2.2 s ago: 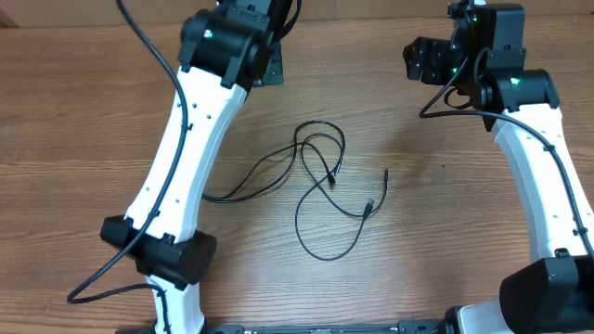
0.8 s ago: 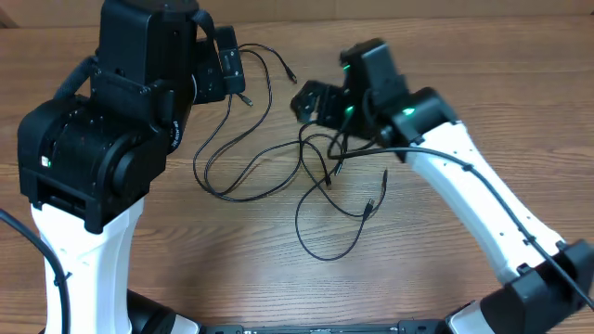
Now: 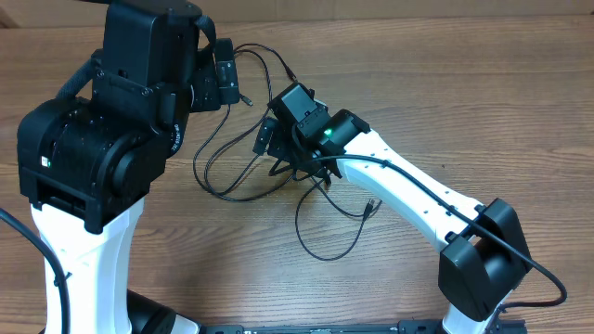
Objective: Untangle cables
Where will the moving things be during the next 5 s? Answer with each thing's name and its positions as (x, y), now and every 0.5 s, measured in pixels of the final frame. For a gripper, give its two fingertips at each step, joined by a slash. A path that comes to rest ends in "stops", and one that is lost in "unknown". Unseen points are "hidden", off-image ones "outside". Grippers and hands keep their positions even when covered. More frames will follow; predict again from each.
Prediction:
black cable with silver plugs: (266, 135) (266, 135) (266, 135) (266, 135) (266, 135) (265, 135) (270, 135) (289, 131) (355, 126) (427, 125) (443, 117)
robot's left gripper: (145, 63)/(219, 55) (144, 66)/(218, 59) (142, 72)/(217, 66) (142, 74)/(216, 69) (143, 74)/(217, 69) (144, 77)/(218, 72) (143, 79)/(217, 74) (143, 79)/(217, 74) (144, 79)/(218, 75) (158, 82)/(229, 79) (192, 82)/(256, 82)
robot's right gripper: (262, 147)/(304, 160) (265, 149)/(307, 162) (269, 162)/(309, 175) (255, 146)/(293, 159) (256, 148)/(286, 158) (275, 167)/(293, 172) (287, 175)/(287, 175) (304, 126)/(304, 126) (437, 55)/(437, 55) outside outside

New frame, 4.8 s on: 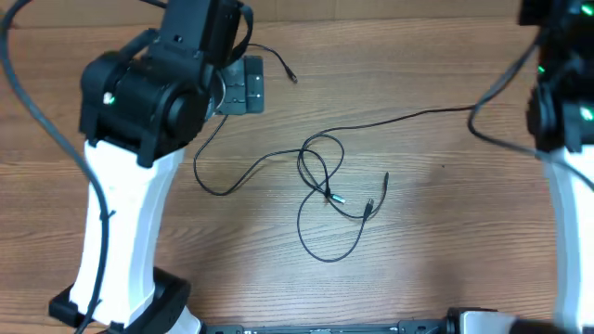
black cable with silver plugs: (436, 119) (457, 115) (473, 114) (473, 125) (473, 124) (473, 124) (473, 124) (473, 124) (474, 124) (482, 99) (492, 58)
long black USB cable: (252, 130) (264, 132) (276, 134) (283, 135) (283, 135) (283, 135) (283, 135) (283, 135) (285, 134) (292, 131) (301, 128)
robot's left gripper: (182, 81)/(249, 81) (198, 77)/(262, 77) (201, 65)/(265, 66) (201, 63)/(265, 69) (201, 63)/(265, 69) (206, 73)/(267, 80) (210, 78)/(269, 86) (208, 82)/(268, 90) stops
robot's right gripper: outside outside outside outside (548, 67)/(582, 74) (574, 32)/outside (445, 57)/(465, 91) (359, 89)/(391, 112) (364, 114)/(381, 125) (372, 95)/(372, 95) outside

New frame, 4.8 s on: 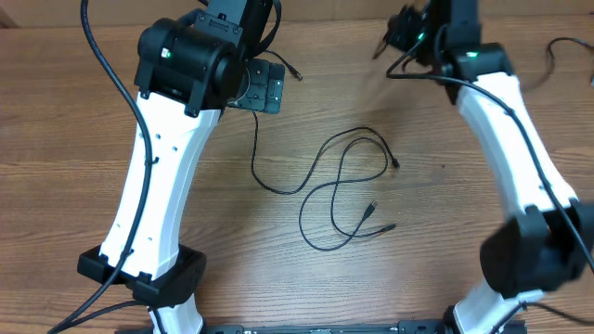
black cable with silver plugs: (492, 63) (492, 51) (543, 58) (540, 68) stops
robot's left gripper: (208, 83)/(268, 91) (216, 84)/(272, 94) (216, 84)/(272, 94) (216, 83)/(272, 95) (216, 83)/(272, 95) (216, 83)/(272, 95) (217, 57)/(275, 65) outside (120, 2)/outside (127, 70)/(187, 64) (153, 78)/(210, 69)
robot's right gripper: (393, 22)/(393, 22) outside outside (588, 32)/(591, 34) (585, 8)/outside (517, 19)/(556, 28) outside (387, 0)/outside outside (353, 70)/(393, 68) (287, 138)/(323, 136)

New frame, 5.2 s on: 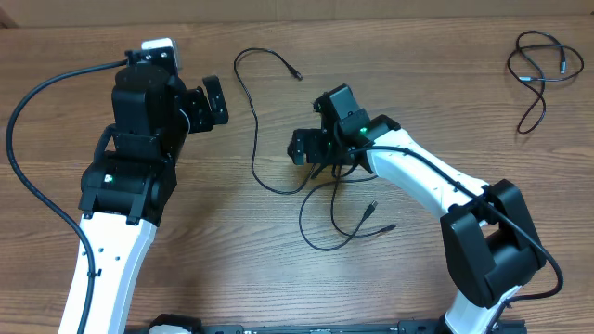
long black USB cable: (301, 128) (300, 129) (320, 114) (381, 65) (520, 125) (569, 136) (554, 146) (558, 136) (568, 160) (574, 180) (574, 181)
robot's left gripper: (159, 87)/(214, 80) (163, 102)/(217, 95) (165, 110)/(219, 103) (173, 119)/(224, 113) (174, 119)/(225, 114) (174, 120)/(225, 114) (174, 123)/(225, 117) (174, 123)/(225, 117) (174, 122)/(225, 117) (175, 123)/(225, 118) (177, 129)/(227, 124)
robot's right gripper: (293, 153)/(330, 151) (303, 151)/(337, 154) (314, 113)/(314, 113) outside outside outside outside outside outside outside outside

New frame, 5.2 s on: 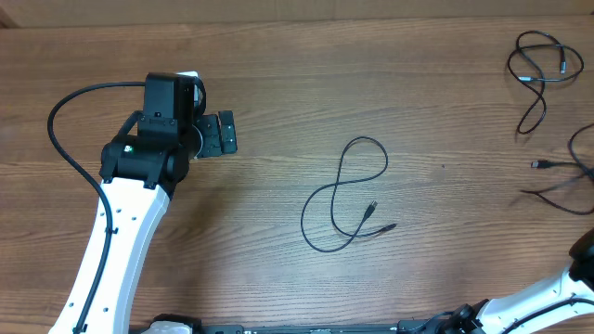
long black USB cable: (573, 178) (566, 194) (564, 203) (566, 206) (565, 204) (565, 204) (573, 199) (573, 189) (570, 178) (566, 167) (565, 166)
robot's right gripper: outside outside outside outside outside (575, 246)/(563, 281) (564, 267)/(564, 267) (583, 208)/(583, 208) (583, 130)/(583, 130) (583, 153)/(589, 195) outside

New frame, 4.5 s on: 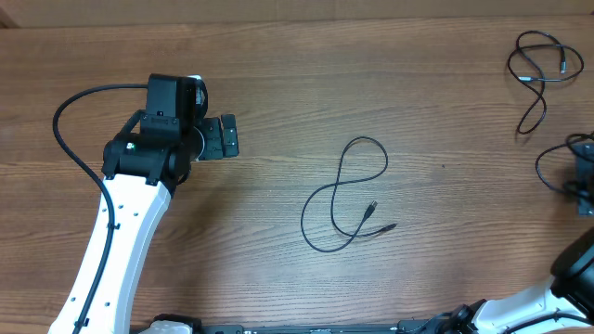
long black USB cable: (566, 166) (565, 166) (564, 165) (564, 165) (564, 165) (564, 165) (564, 165) (557, 141) (547, 117) (542, 115) (540, 114)
robot's left gripper: (180, 136)/(230, 131) (180, 136)/(230, 131) (183, 139)/(233, 134) (185, 139)/(234, 135) (185, 140)/(234, 135) (189, 140)/(238, 136) (190, 140)/(238, 136) (190, 137)/(239, 133) (190, 137)/(239, 133) (195, 144)/(242, 139) (201, 141)/(247, 136)
robot's right gripper: (587, 155)/(592, 197) outside outside outside outside outside outside outside (567, 134)/(567, 134) (515, 125)/(514, 131) (547, 103)/(547, 134)

